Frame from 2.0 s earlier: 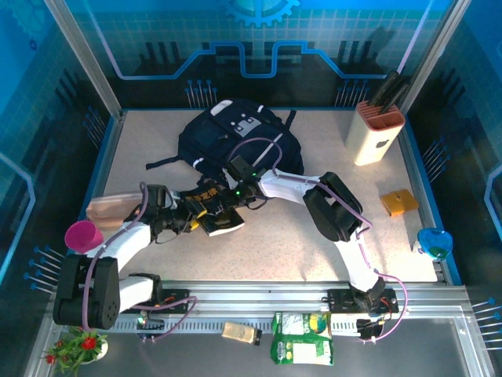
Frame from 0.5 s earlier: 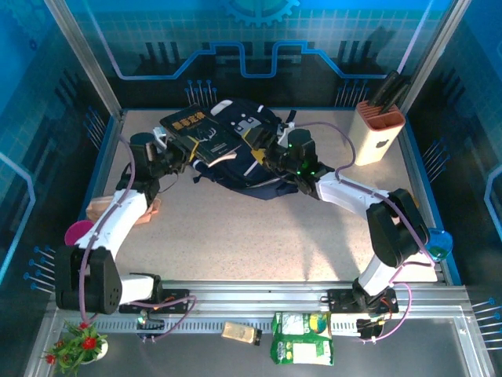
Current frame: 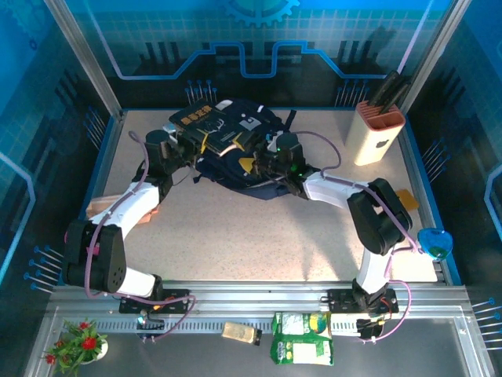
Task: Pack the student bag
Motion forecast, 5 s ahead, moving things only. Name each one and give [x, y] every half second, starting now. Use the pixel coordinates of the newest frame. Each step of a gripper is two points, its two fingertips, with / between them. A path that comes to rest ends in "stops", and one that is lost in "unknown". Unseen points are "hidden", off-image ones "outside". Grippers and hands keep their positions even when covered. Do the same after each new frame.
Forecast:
black book with yellow lettering: [210, 128] [233, 129] [256, 130] [287, 132] [328, 139] [329, 145] [327, 150] [327, 150] [328, 150] [304, 151] [267, 150]
robot's left gripper: [205, 137]/[206, 134] [206, 132]/[207, 129] [208, 139]/[209, 130] [228, 157]/[246, 150] [262, 162]/[280, 167] [266, 162]/[279, 168] [267, 164]/[272, 167] [266, 156]/[266, 157] [258, 138]/[258, 138] [253, 128]/[253, 128] [252, 124]/[253, 124]
robot's right gripper: [235, 141]/[240, 160] [226, 133]/[229, 147] [230, 136]/[231, 138] [299, 141]/[301, 143] [334, 152]/[337, 154] [333, 159]/[335, 161] [332, 162]/[334, 163] [333, 161]/[335, 163] [344, 162]/[346, 164] [308, 167]/[310, 169] [274, 160]/[276, 161]

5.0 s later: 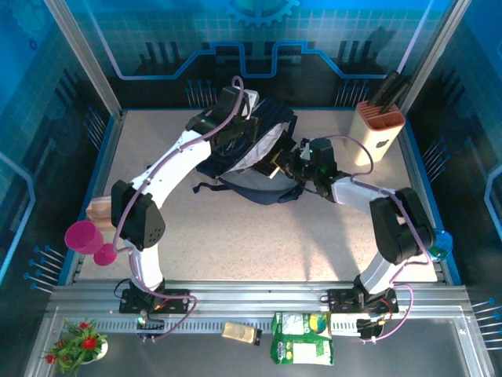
robot's left gripper: [253, 124]/[253, 124] [250, 127]/[250, 127] [247, 127]/[247, 127] [252, 140]/[257, 140] [207, 168]/[220, 162] [194, 184]/[203, 171] [202, 179]/[206, 173] [204, 173]/[205, 173] [216, 176]/[216, 176] [225, 180]/[225, 180] [227, 180]/[227, 180]
robot's right gripper: [275, 160]/[276, 162] [254, 149]/[255, 151] [260, 157]/[268, 166] [306, 160]/[319, 173] [309, 162]/[324, 174] [300, 164]/[318, 177] [287, 171]/[307, 181] [264, 194]/[284, 200] [277, 169]/[292, 173] [263, 179]/[283, 176] [235, 195]/[244, 193]

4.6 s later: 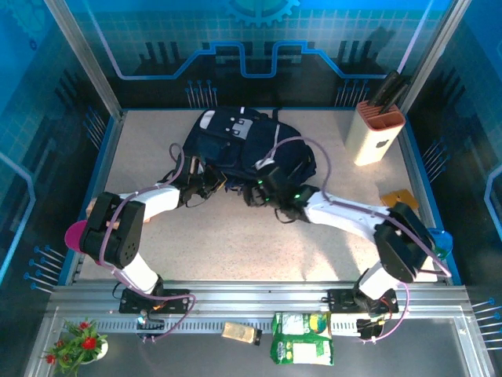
navy blue backpack: [248, 149] [249, 150] [249, 150] [250, 151] [251, 151] [239, 149] [233, 148] [233, 148] [234, 149] [234, 149] [239, 150]
robot's left gripper: [225, 180]/[225, 180] [227, 181]/[227, 180] [228, 180]/[228, 180] [227, 184]/[227, 184] [227, 180]/[227, 180] [199, 172]/[206, 164] [205, 194]/[212, 181] [217, 196]/[219, 190] [220, 190]/[220, 189] stops
robot's right gripper: [249, 191]/[267, 186] [235, 195]/[244, 193] [242, 190]/[246, 189] [263, 196]/[264, 196] [291, 190]/[291, 190] [253, 195]/[253, 195] [231, 202]/[231, 202] [232, 203]/[232, 203] [264, 195]/[264, 195] [262, 194]/[266, 193] [284, 185]/[284, 185]

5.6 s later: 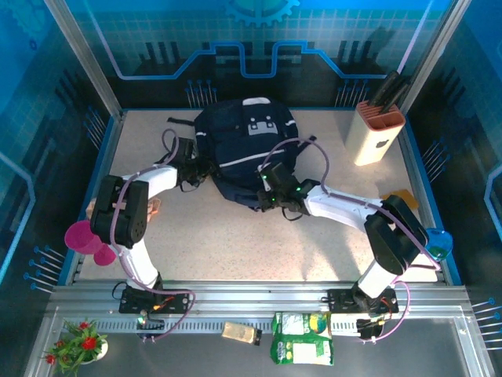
navy blue backpack: [246, 151] [249, 158] [248, 157] [249, 157] [249, 158] [249, 158] [247, 157] [248, 157] [246, 163] stops
robot's left gripper: [211, 172]/[213, 170] [187, 179]/[197, 169] [197, 195]/[210, 185] [201, 192]/[209, 187] [204, 191]/[206, 190] [204, 191]/[204, 191] [201, 188]/[201, 188] [203, 188]/[204, 188] [207, 202]/[214, 198] [209, 191]/[222, 184] [221, 194]/[234, 184]
robot's right gripper: [264, 196]/[264, 196] [230, 202]/[230, 202] [227, 202]/[227, 202] [227, 204]/[228, 204] [245, 209]/[245, 208] [263, 202]/[263, 202] [284, 189]/[285, 189] [292, 176]/[297, 175] [287, 167]/[300, 167] [270, 163]/[284, 166] [263, 162]/[277, 164]

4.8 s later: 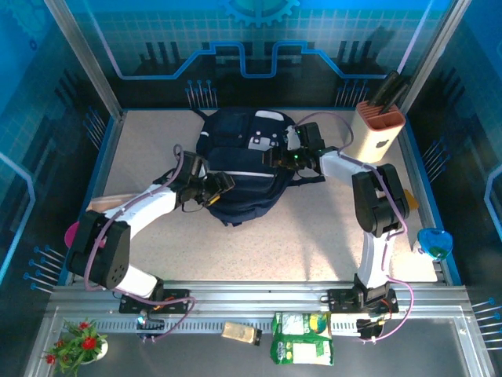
robot's left gripper: [219, 196]/[232, 186] [225, 193]/[237, 182] [228, 191]/[231, 187] [229, 178]/[229, 178] [226, 175]/[227, 175] [227, 175]/[227, 175] [224, 177]/[224, 177] stops
robot's right gripper: [264, 160]/[277, 162] [264, 168]/[278, 169] [267, 170]/[282, 171] [283, 156]/[297, 159] [283, 150]/[291, 151] [281, 158]/[291, 158] [291, 160]/[300, 160] [283, 162]/[292, 162] [286, 167]/[290, 166] [286, 164]/[292, 163] [285, 169]/[289, 167]

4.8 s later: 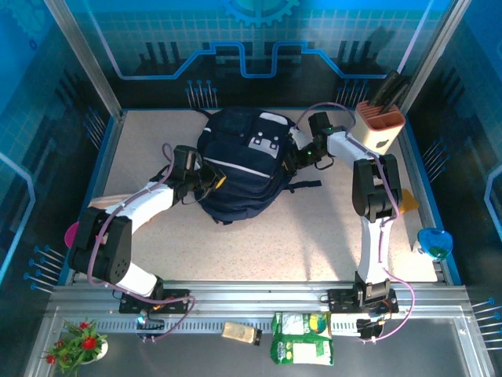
navy blue backpack: [246, 163] [248, 161] [249, 159] [251, 158] [253, 157] [253, 157] [253, 157] [253, 157] [254, 157] [256, 156] [258, 156]
robot's left gripper: [223, 178]/[224, 177] [223, 178]/[223, 178] [224, 176]/[224, 176] [226, 165]/[226, 165] [230, 166]/[230, 165] [231, 165]/[231, 164] [231, 164]/[231, 164] [231, 164]/[231, 164] [231, 164]/[231, 164] [233, 164]/[233, 164] [236, 165]/[236, 165]
robot's right gripper: [286, 167]/[290, 165] [287, 169]/[287, 168] [289, 169]/[289, 169] [277, 185]/[277, 185] [262, 195]/[262, 195] [280, 182]/[291, 176] [277, 185]/[285, 179] [282, 186]/[285, 183] [277, 189]/[277, 189] [252, 189]/[254, 188] [279, 173]/[289, 177]

